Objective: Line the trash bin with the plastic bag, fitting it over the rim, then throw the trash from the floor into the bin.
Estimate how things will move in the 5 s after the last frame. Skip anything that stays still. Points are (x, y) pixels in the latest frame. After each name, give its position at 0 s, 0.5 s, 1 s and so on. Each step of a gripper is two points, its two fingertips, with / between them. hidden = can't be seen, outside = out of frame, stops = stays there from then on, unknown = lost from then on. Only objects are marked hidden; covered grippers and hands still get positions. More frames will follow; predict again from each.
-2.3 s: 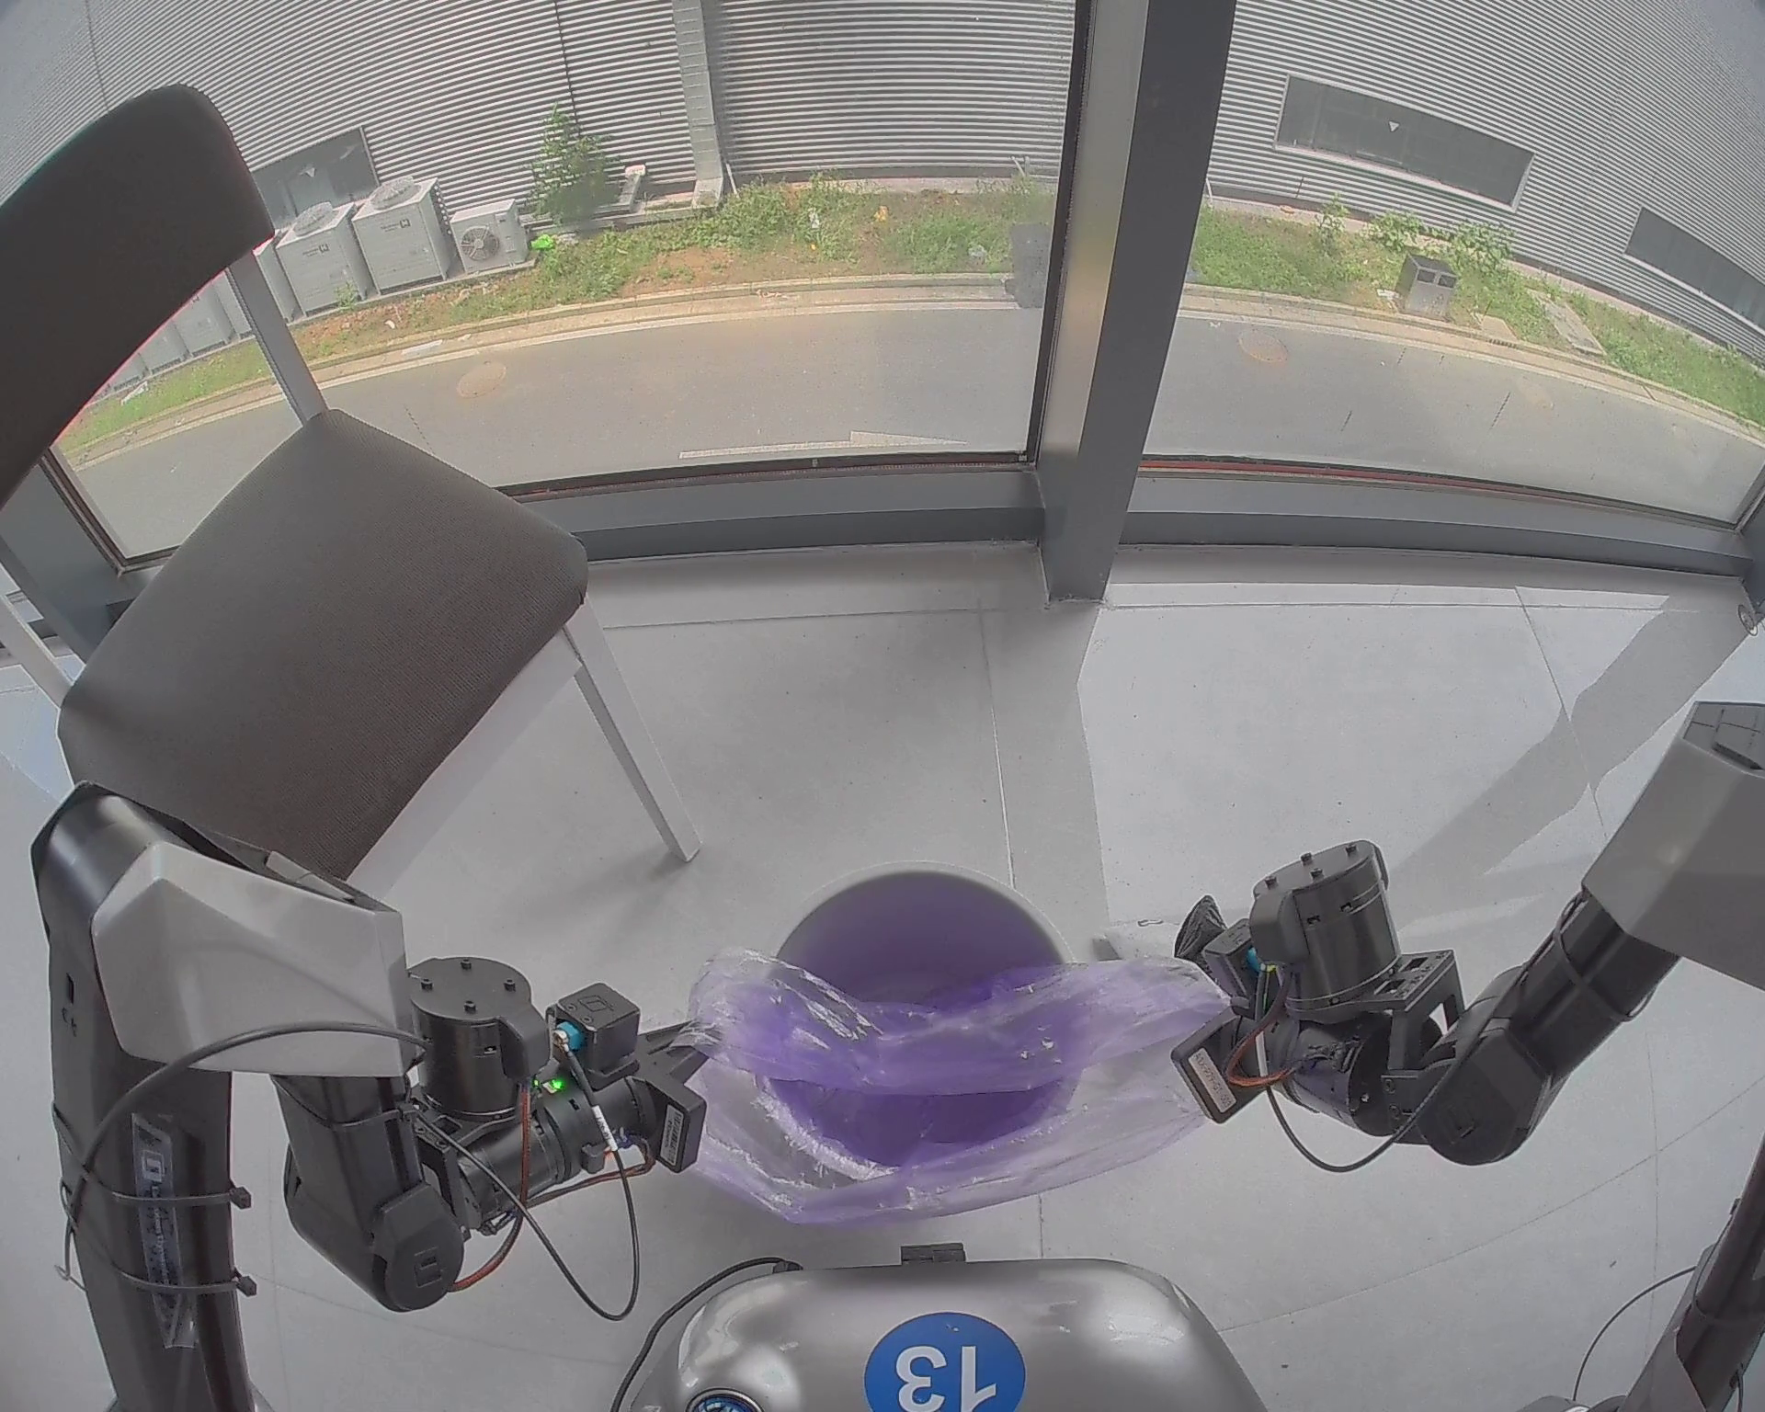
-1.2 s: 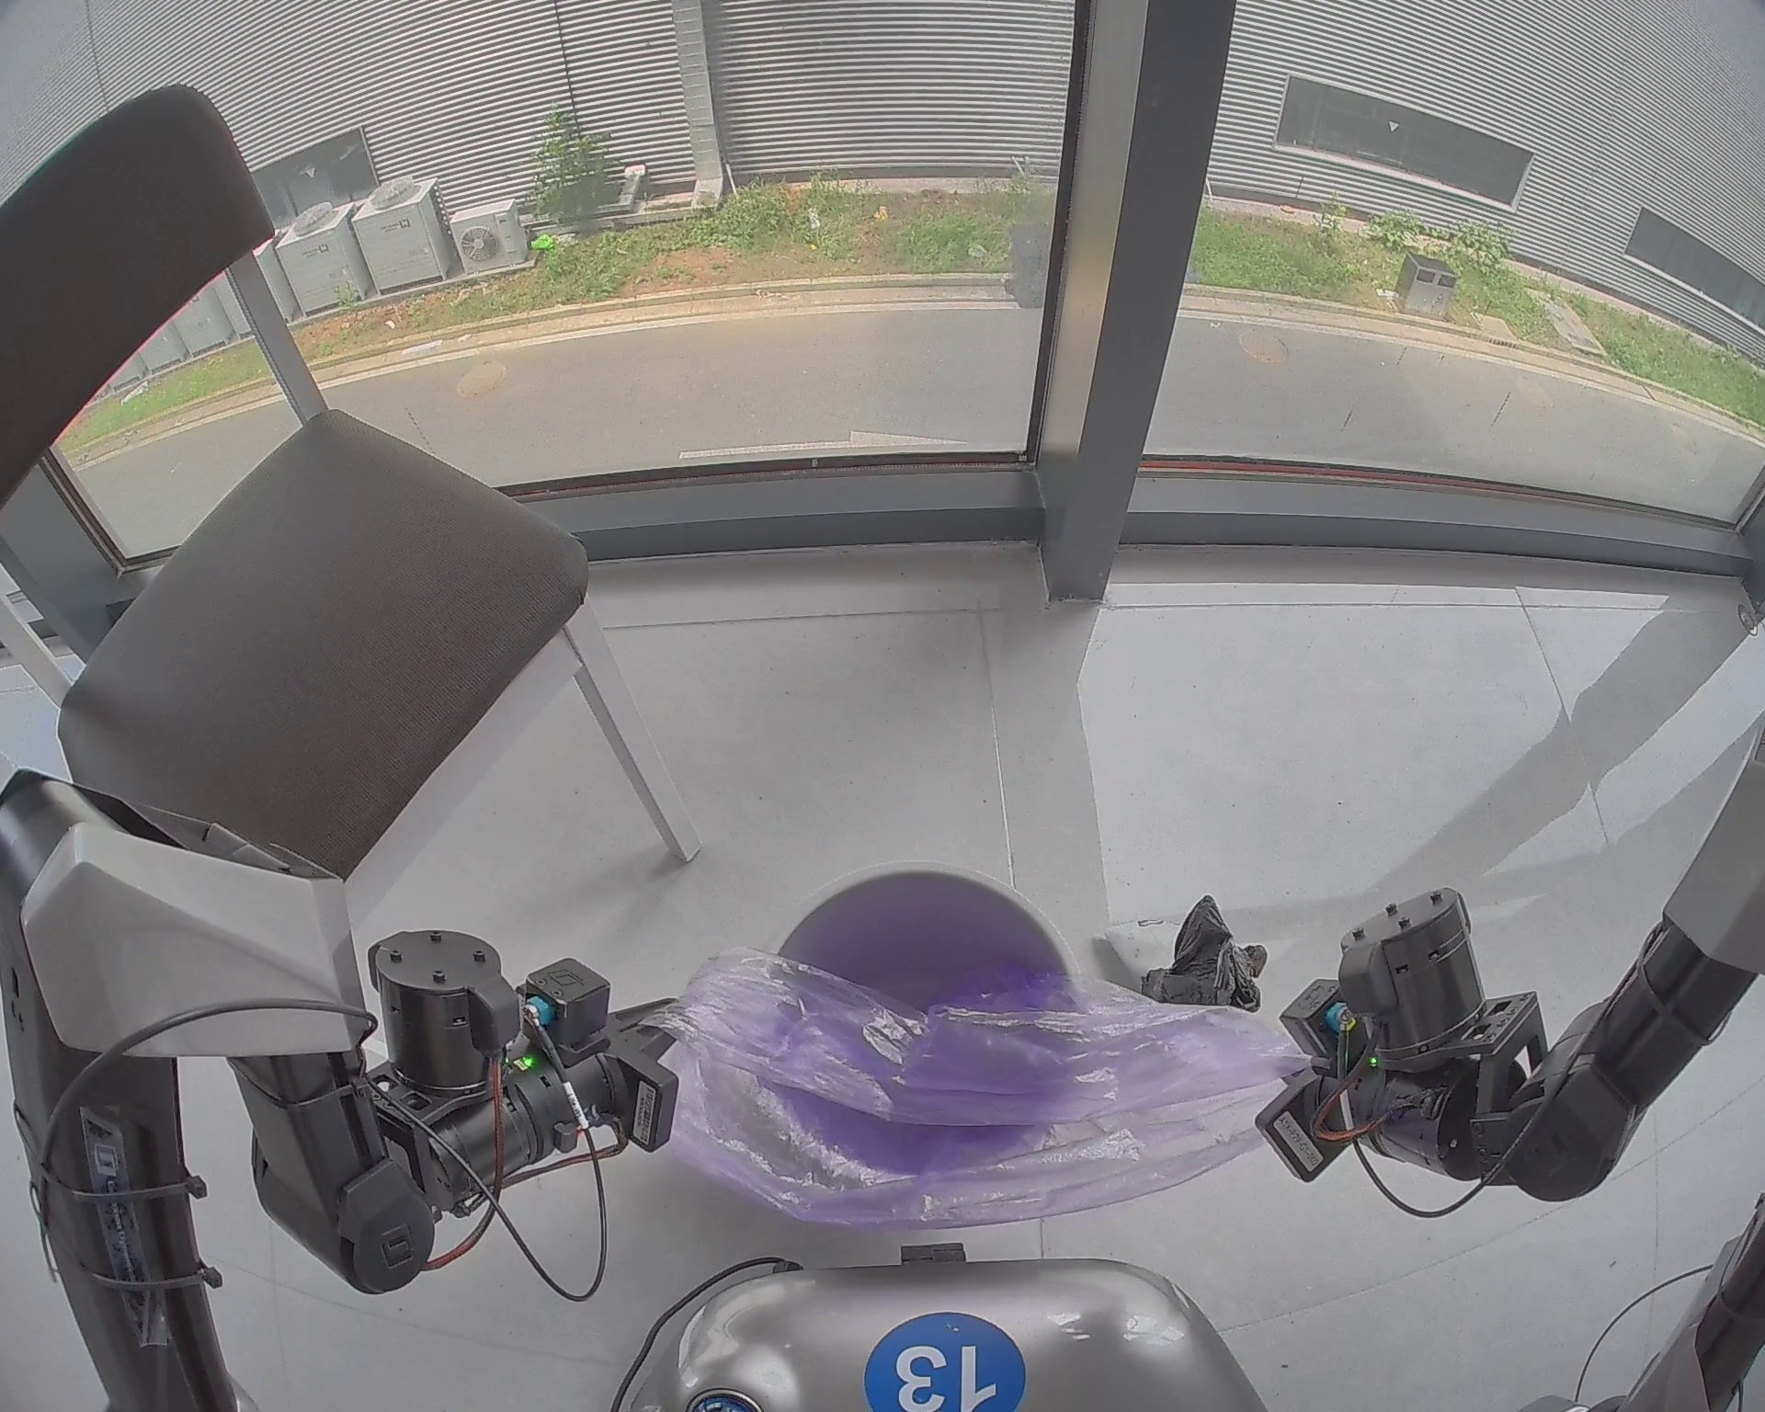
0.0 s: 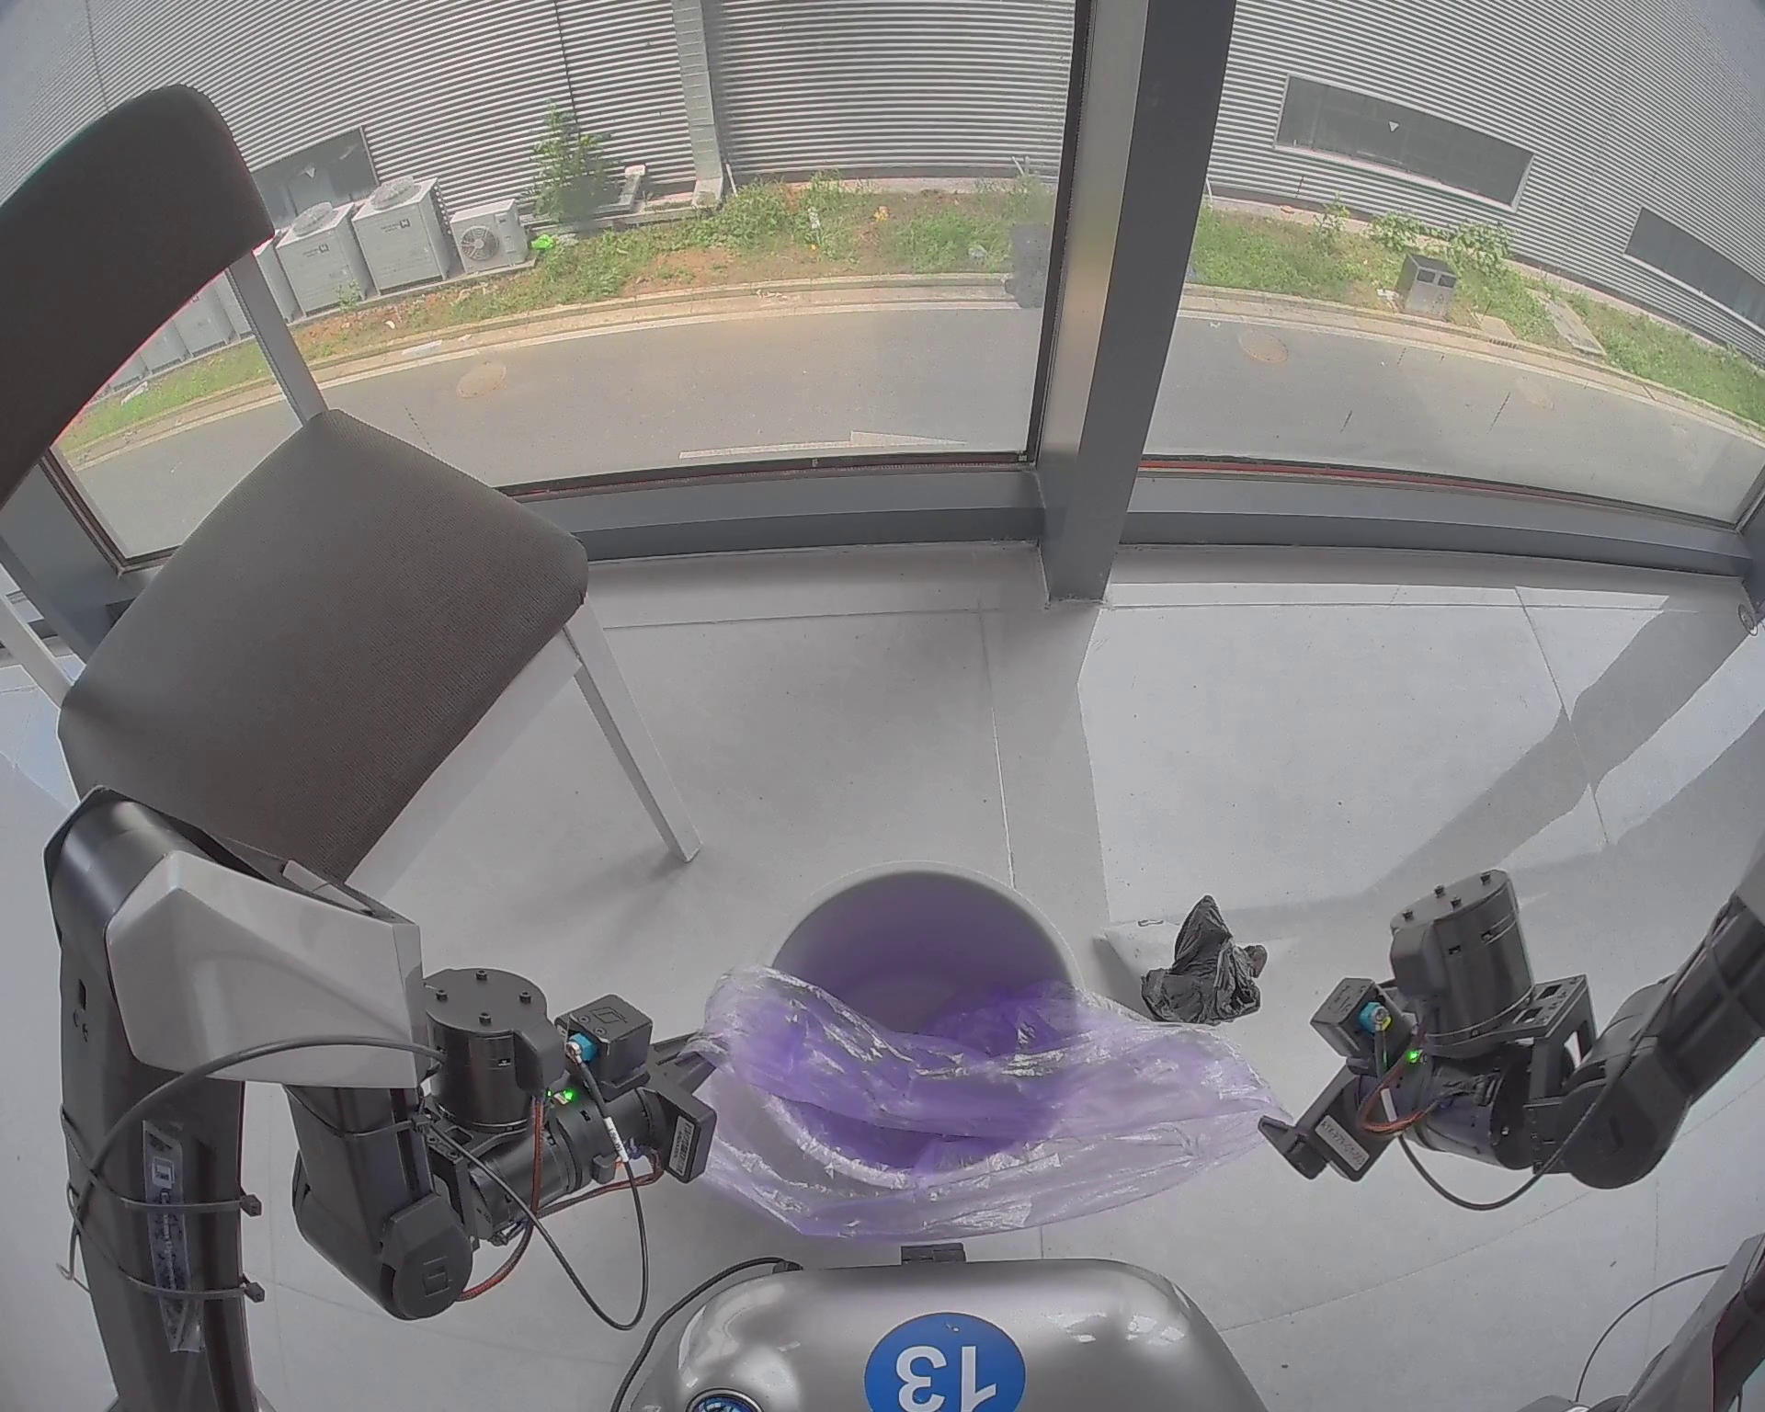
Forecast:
purple plastic bag: (960, 1106) (960, 1109) (960, 1109) (952, 1109) (945, 1109) (943, 1109) (942, 1107) (938, 1101) (939, 1092) (945, 1080) (955, 1055)
robot's left gripper: (719, 1048)/(725, 1052) (717, 1051)/(723, 1055) (696, 1038)/(752, 1076) (664, 1015)/(781, 1092) (646, 1003)/(761, 1087) (642, 984)/(759, 1068) stops
robot's right gripper: (1278, 1114)/(1379, 994) (1238, 937)/(1341, 801) (1028, 1016)/(1113, 864) (958, 1096)/(1031, 952) (942, 1108)/(1013, 973) (933, 1112)/(1003, 981) (931, 1112)/(1001, 984) (961, 1049)/(965, 1042) (976, 1024)/(980, 1018) (998, 978)/(1003, 972) (1030, 903)/(1035, 897)

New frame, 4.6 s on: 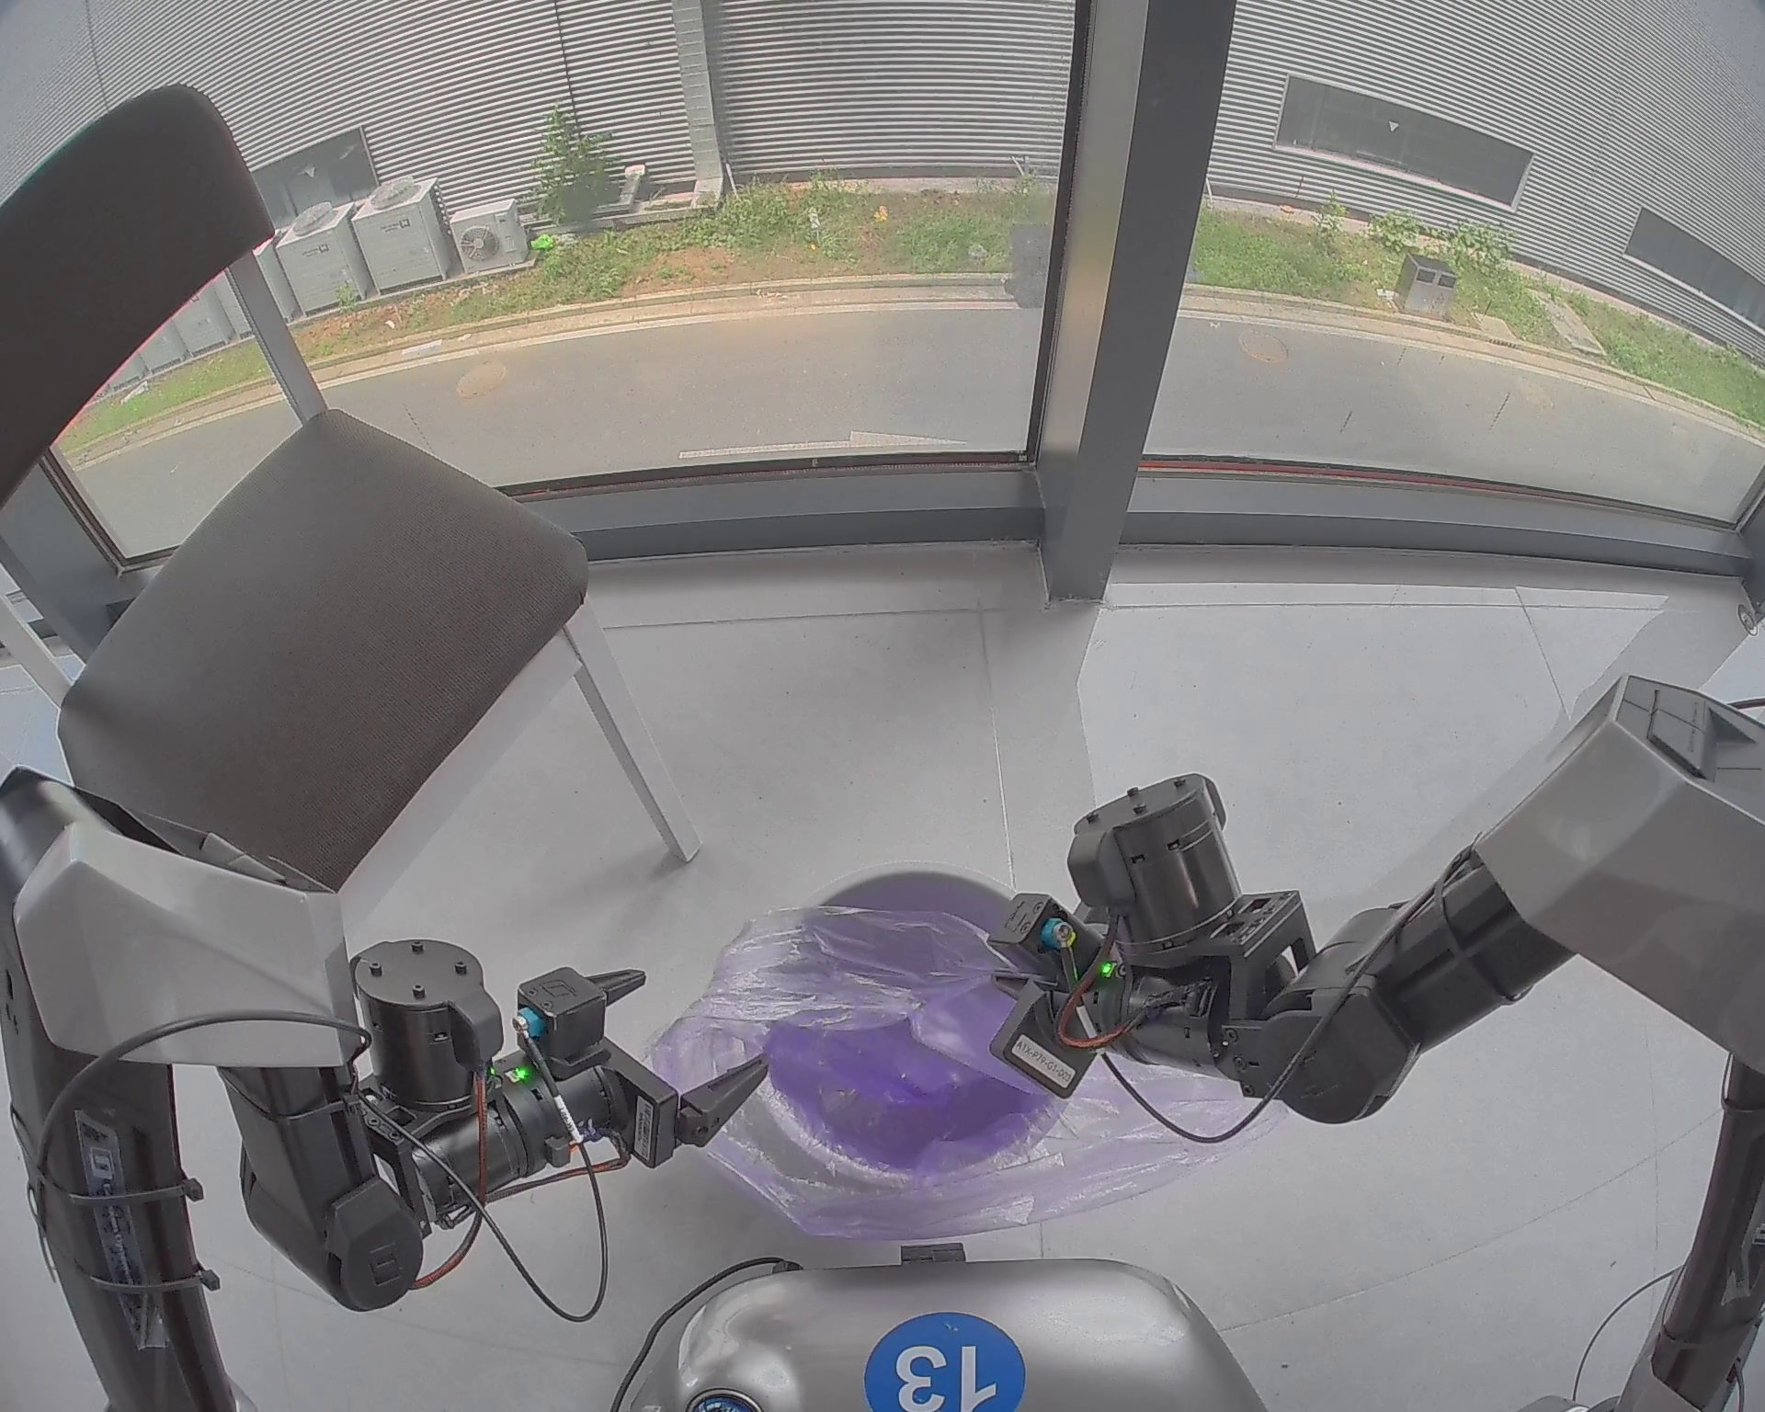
purple plastic bag: (946, 1078) (955, 1052) (959, 1031) (961, 1017) (962, 1005) (959, 993) (947, 984) (936, 976) stops
robot's left gripper: (648, 989)/(765, 1073) (647, 988)/(764, 1072) (646, 986)/(762, 1070) (647, 984)/(763, 1068) (640, 975)/(757, 1058) (631, 969)/(748, 1049) stops
robot's right gripper: (1004, 970)/(1009, 964) (1033, 893)/(1037, 887) (1041, 866)/(1045, 861) (1040, 844)/(1046, 839) (1036, 787)/(1042, 783) (1010, 752)/(1016, 749) (976, 719)/(982, 716) (954, 705)/(960, 702) (950, 698)/(956, 695) (892, 723)/(1015, 672) (922, 820)/(1047, 753)

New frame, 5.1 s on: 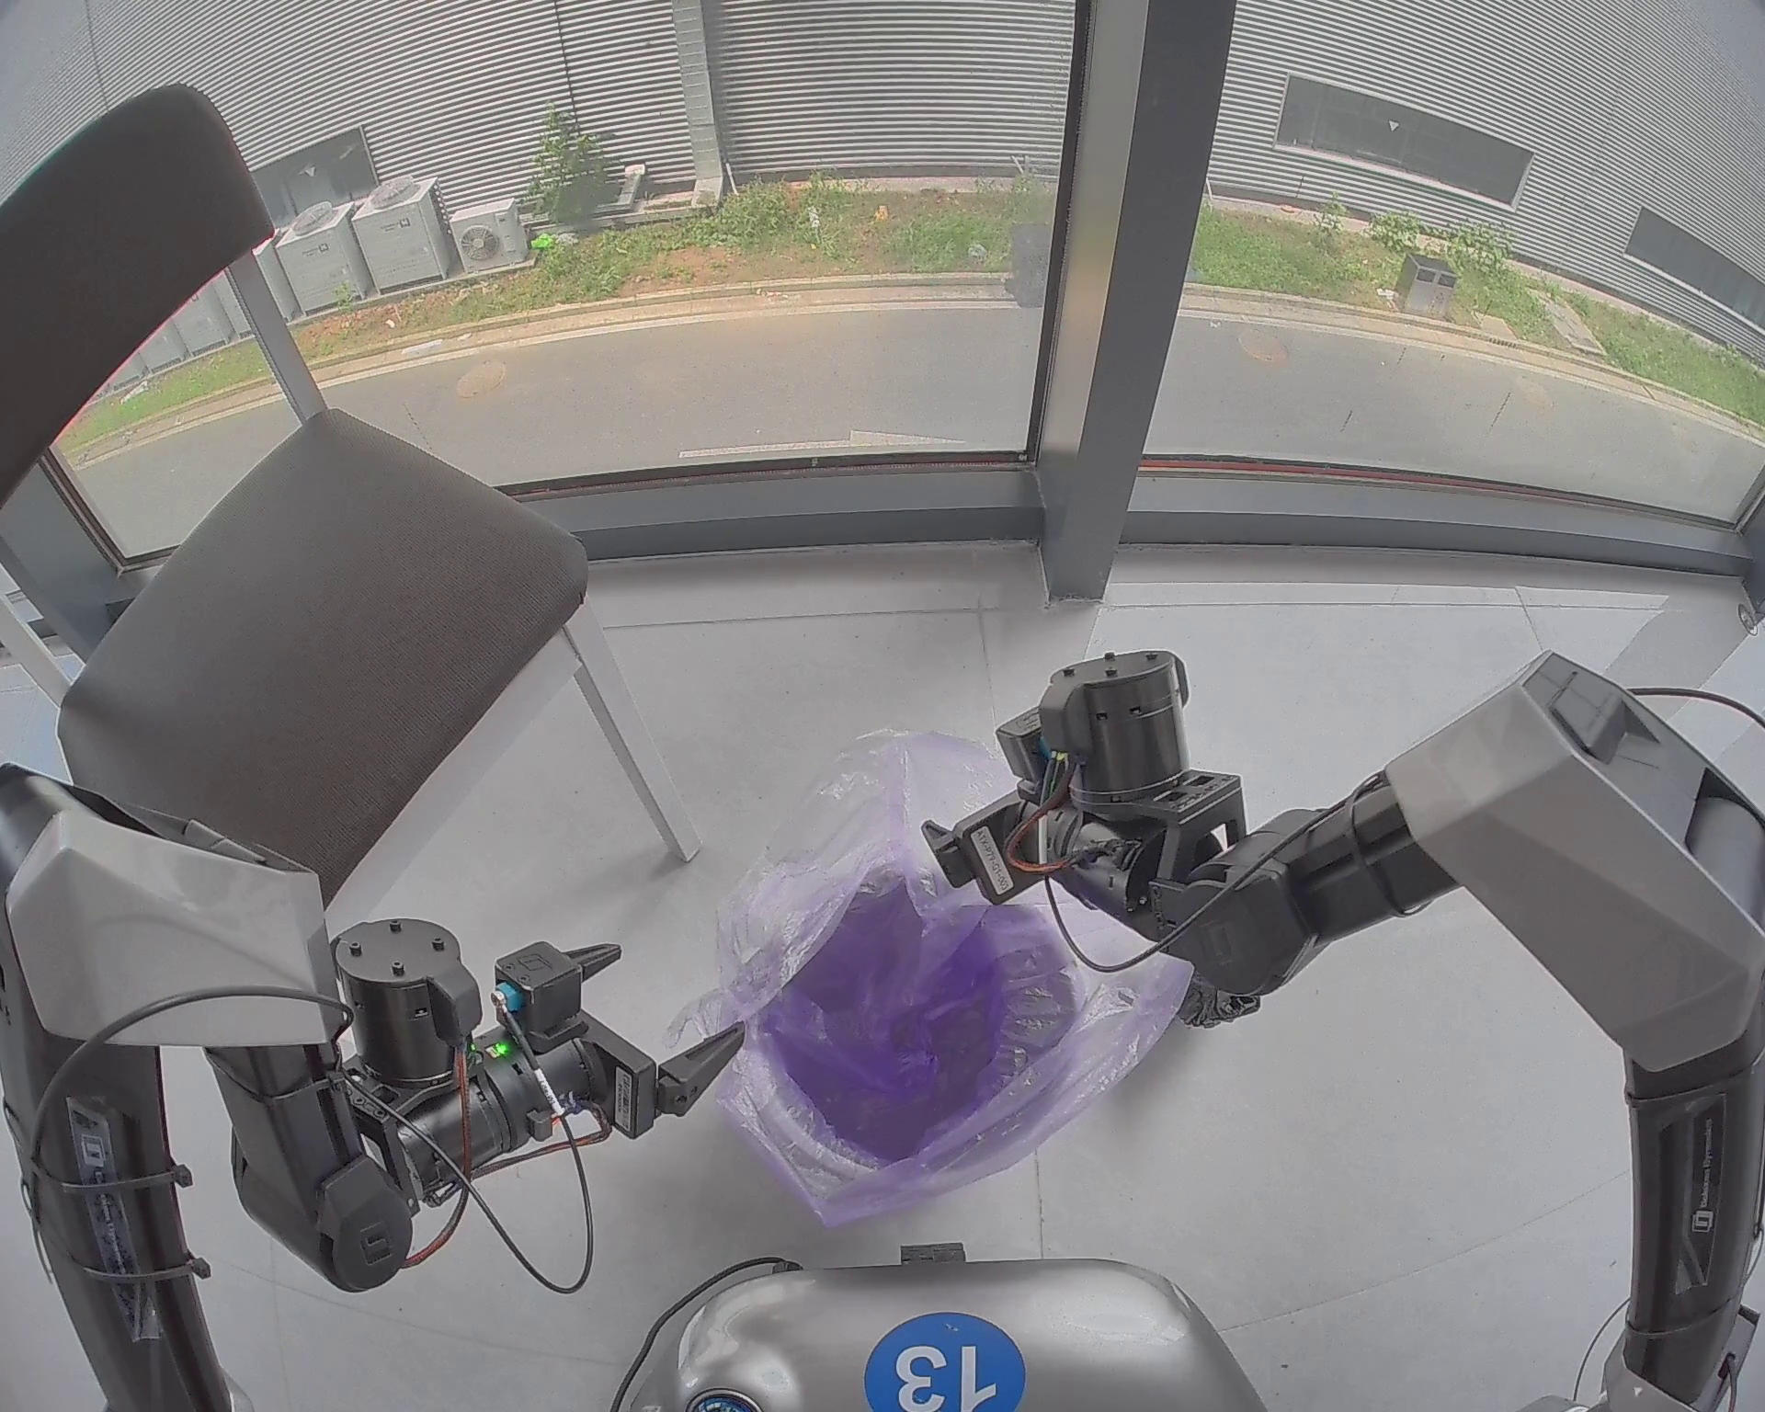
robot's left gripper: (624, 961)/(741, 1040) (624, 958)/(742, 1041) (605, 911)/(728, 995) (644, 855)/(777, 933) (697, 865)/(825, 945) (710, 840)/(830, 908) (665, 798)/(782, 855) (669, 790)/(781, 841) (654, 828)/(761, 875) (638, 883)/(740, 929) (607, 795)/(719, 839)
robot's right gripper: (934, 822)/(1061, 755) (992, 879)/(1115, 794) (1030, 892)/(1159, 802) (1019, 938)/(1149, 839) (1010, 918)/(1136, 829) (1022, 879)/(1144, 800) (1026, 846)/(1146, 774) (1039, 816)/(1158, 752) (1044, 838)/(1156, 779) (1041, 862)/(1151, 805) (1064, 833)/(1180, 773)

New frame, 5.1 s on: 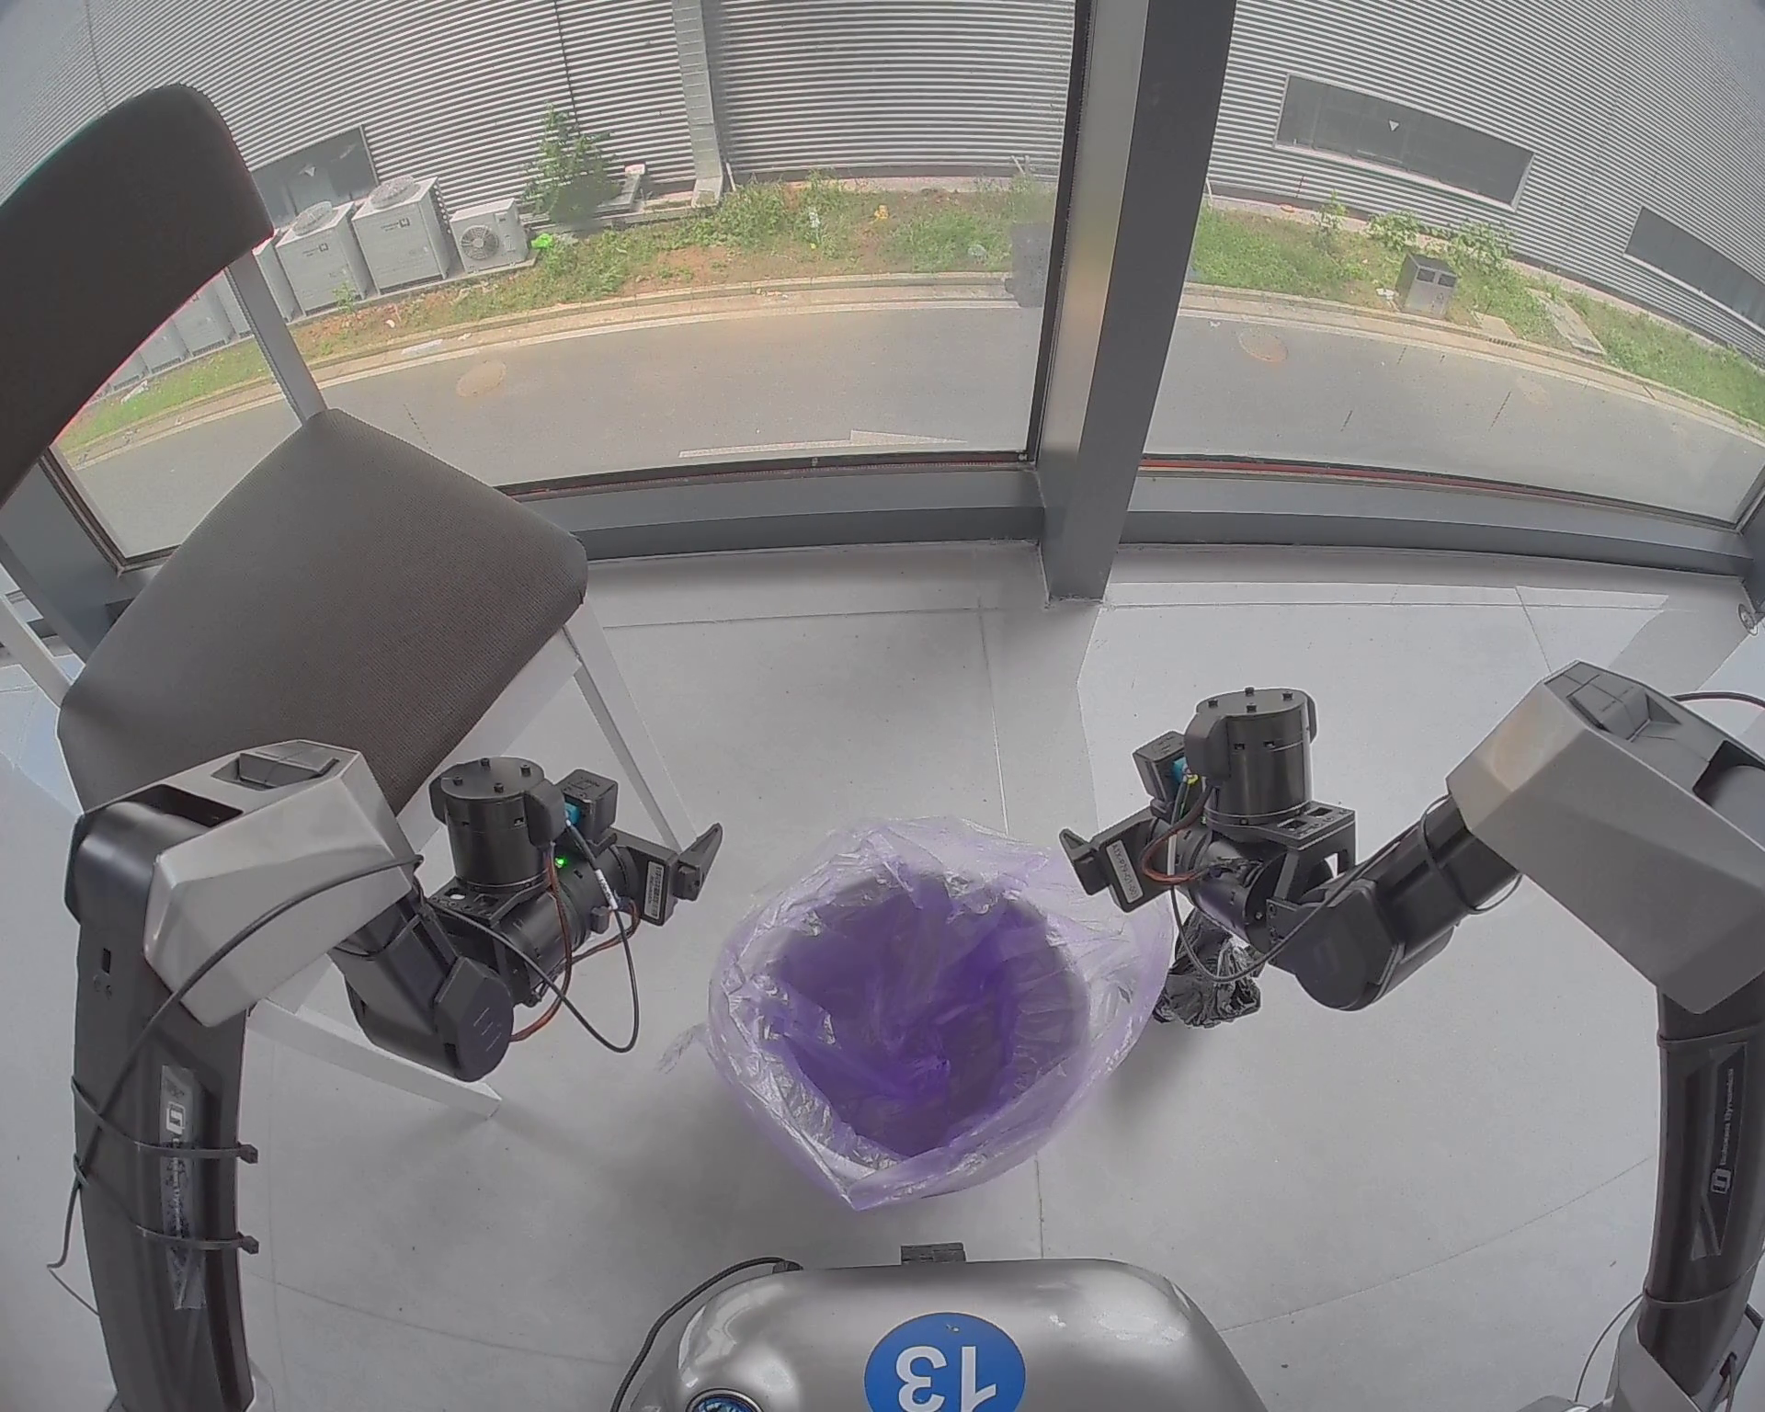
robot's left gripper: (606, 792)/(720, 838) (653, 885)/(773, 958) (629, 955)/(743, 1029) (626, 992)/(734, 1062) (627, 991)/(731, 1054) (646, 990)/(747, 1049) (644, 974)/(743, 1037) (596, 981)/(704, 1052) (594, 983)/(706, 1059) (614, 967)/(728, 1047) (617, 945)/(736, 1026)
robot's right gripper: (1072, 834)/(1189, 772) (1119, 916)/(1233, 837) (1122, 946)/(1233, 864) (1121, 948)/(1230, 869) (1106, 911)/(1215, 841) (1099, 923)/(1200, 858) (1100, 946)/(1197, 880) (1117, 911)/(1227, 832) (992, 944)/(1106, 850) (938, 932)/(1048, 844) (956, 862)/(1064, 790)

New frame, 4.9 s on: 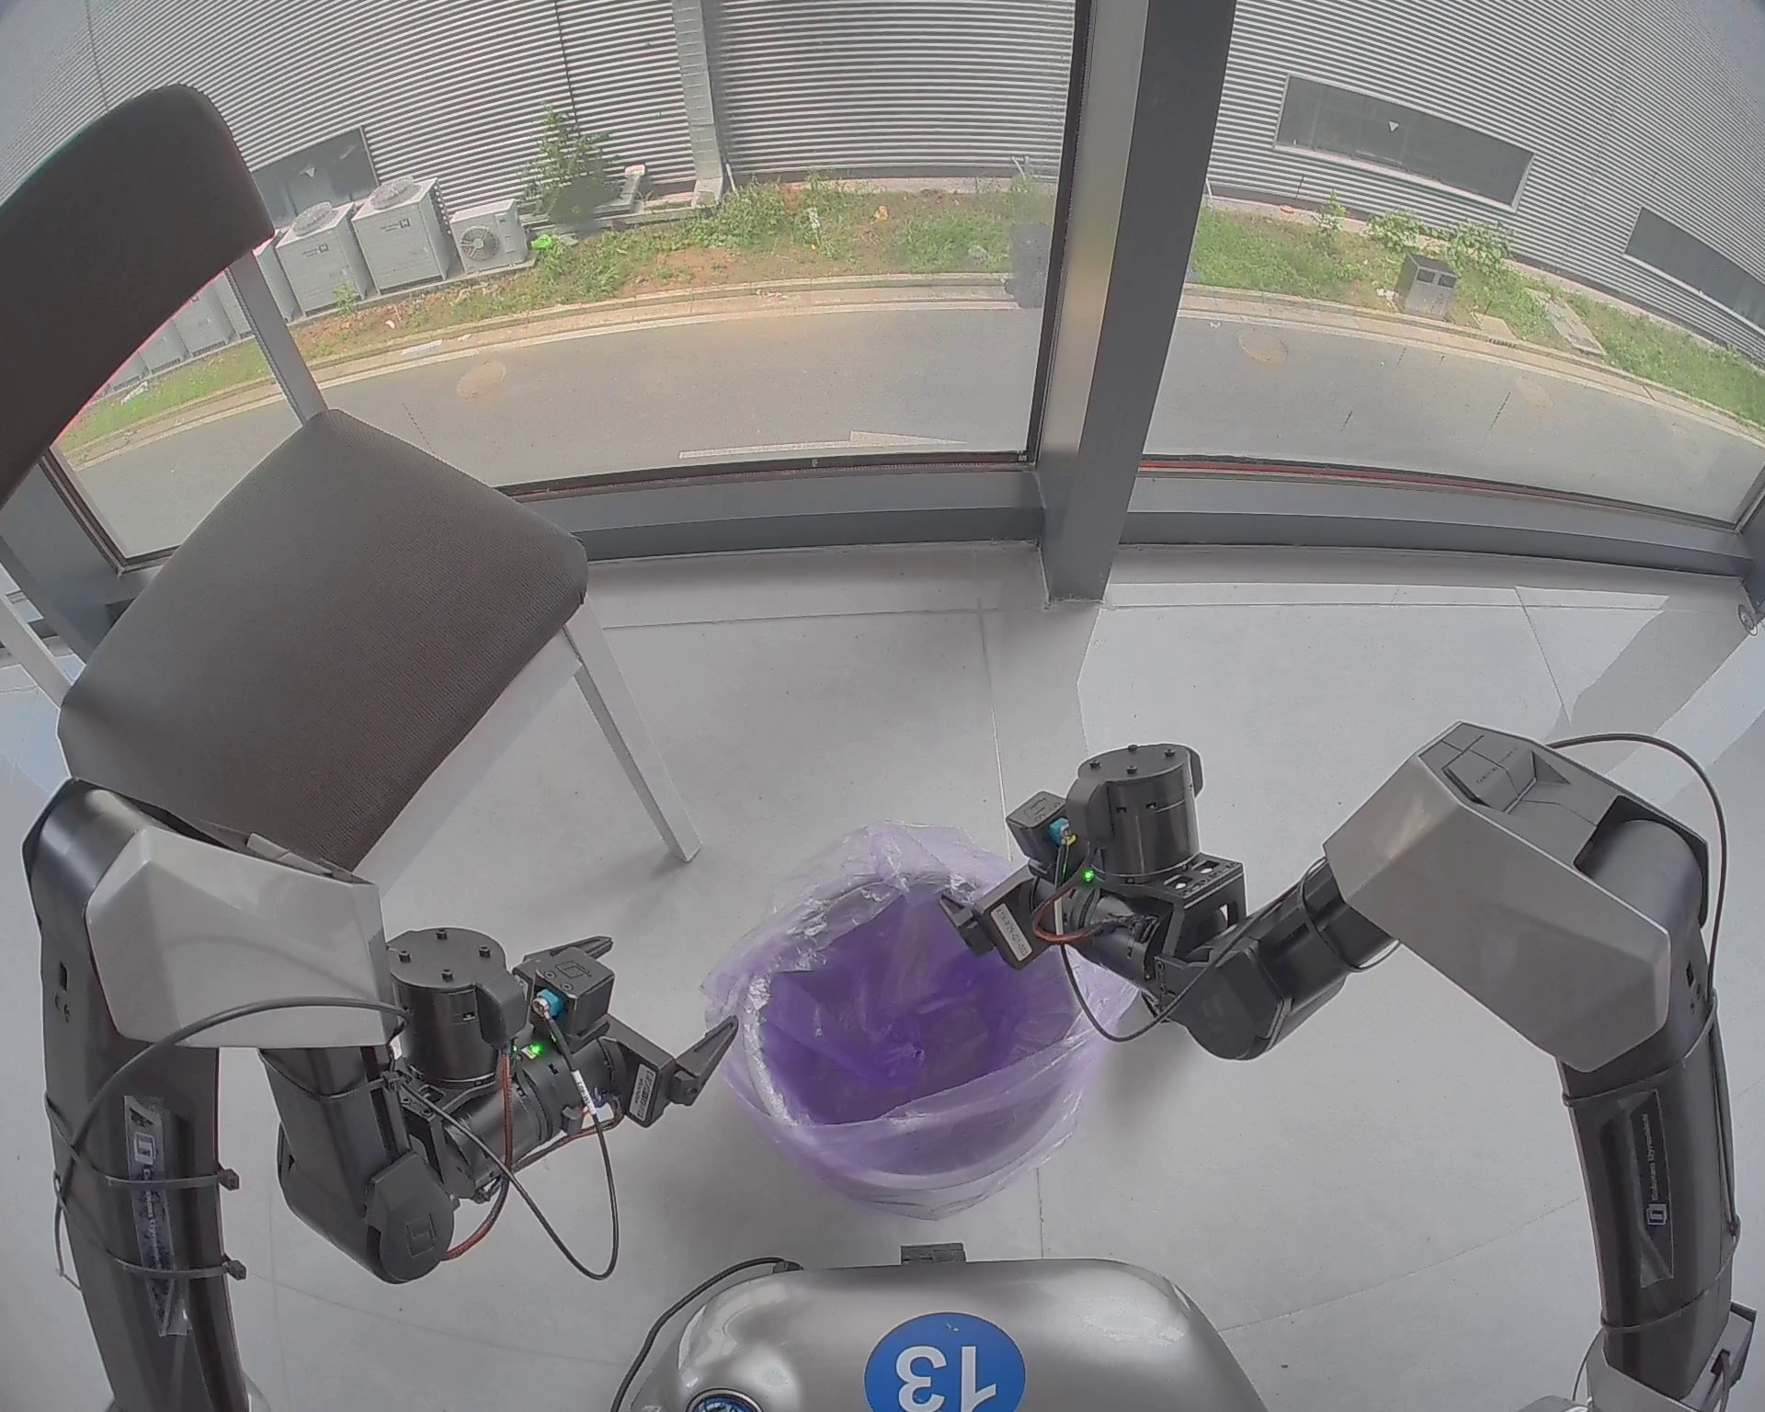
robot's left gripper: (613, 950)/(731, 1030) (675, 920)/(793, 1001) (695, 881)/(811, 953) (689, 858)/(804, 923) (672, 845)/(785, 905) (666, 865)/(777, 924) (658, 877)/(768, 933) (659, 890)/(768, 947) (637, 863)/(752, 917) (615, 886)/(733, 945) (581, 962)/(694, 1022)
robot's right gripper: (947, 882)/(1055, 807) (956, 832)/(1065, 764) (954, 828)/(1063, 760) (953, 822)/(1061, 755) (965, 821)/(1071, 755) (973, 820)/(1081, 768) (1000, 814)/(1114, 797) (1015, 846)/(1126, 837) (957, 839)/(1069, 831) (982, 805)/(1095, 793) (1014, 877)/(1133, 831)

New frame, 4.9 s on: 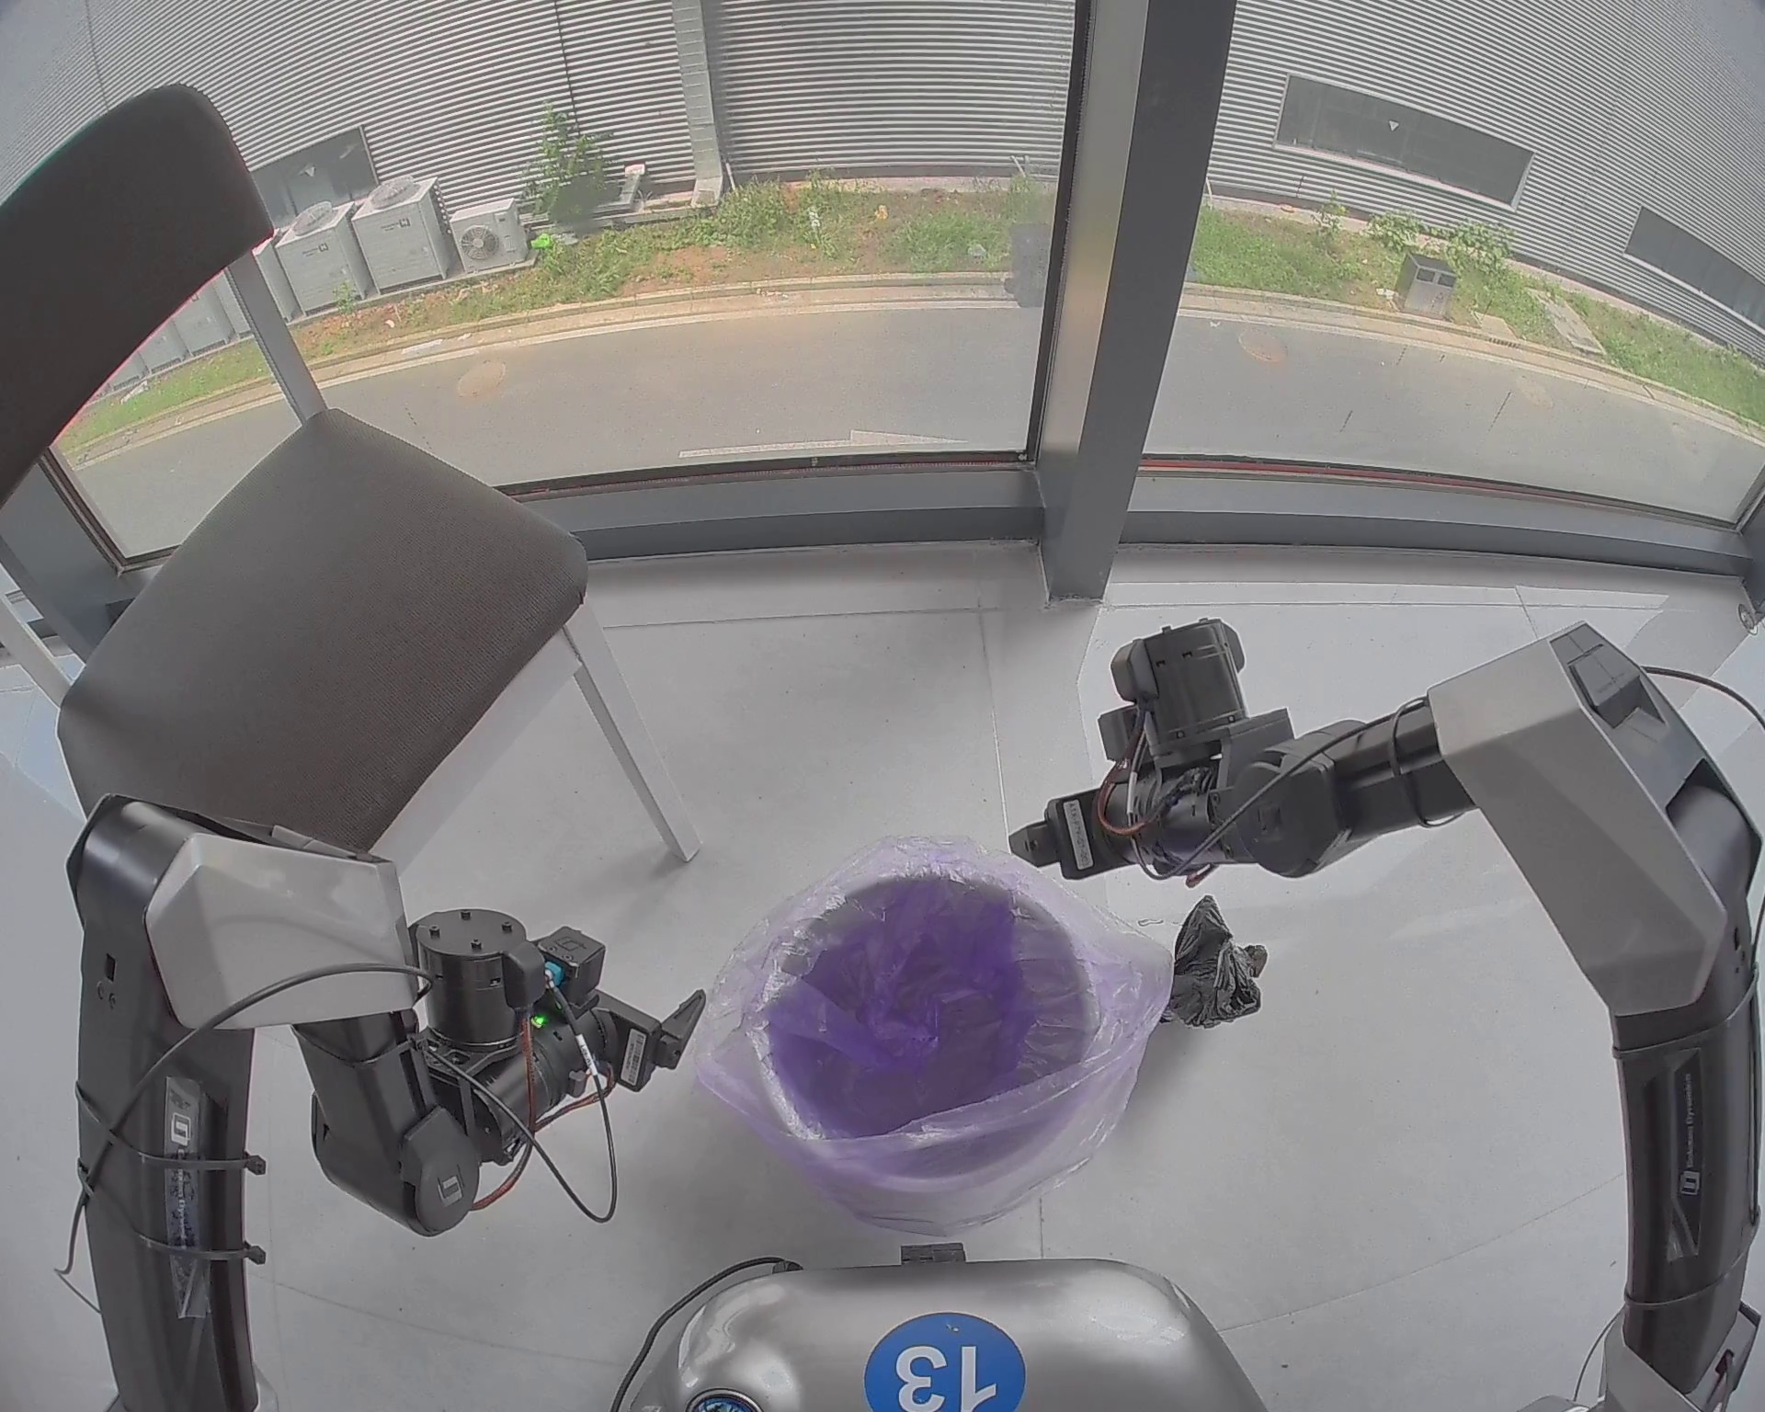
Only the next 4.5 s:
purple plastic bag: (932, 1031) (935, 1031) (935, 1029) (932, 1029) (927, 1001) (924, 970) (922, 940) (921, 930) (921, 932) (919, 952)
robot's left gripper: (582, 948)/(697, 1009) (622, 1019)/(725, 1080) (640, 976)/(744, 1036) (595, 968)/(698, 1039) (580, 935)/(685, 1008) (579, 914)/(686, 986) (573, 897)/(683, 971) (575, 902)/(684, 976) (578, 912)/(685, 988) (586, 928)/(691, 1006)
robot's right gripper: (1015, 852)/(1133, 817) (989, 929)/(1112, 853) (966, 958)/(1091, 872) (954, 975)/(1079, 885) (935, 993)/(1060, 900) (933, 1029)/(1041, 917) (920, 1052)/(997, 940) (929, 1060)/(1002, 954) (967, 1032)/(970, 1026) (956, 1110)/(960, 1104)

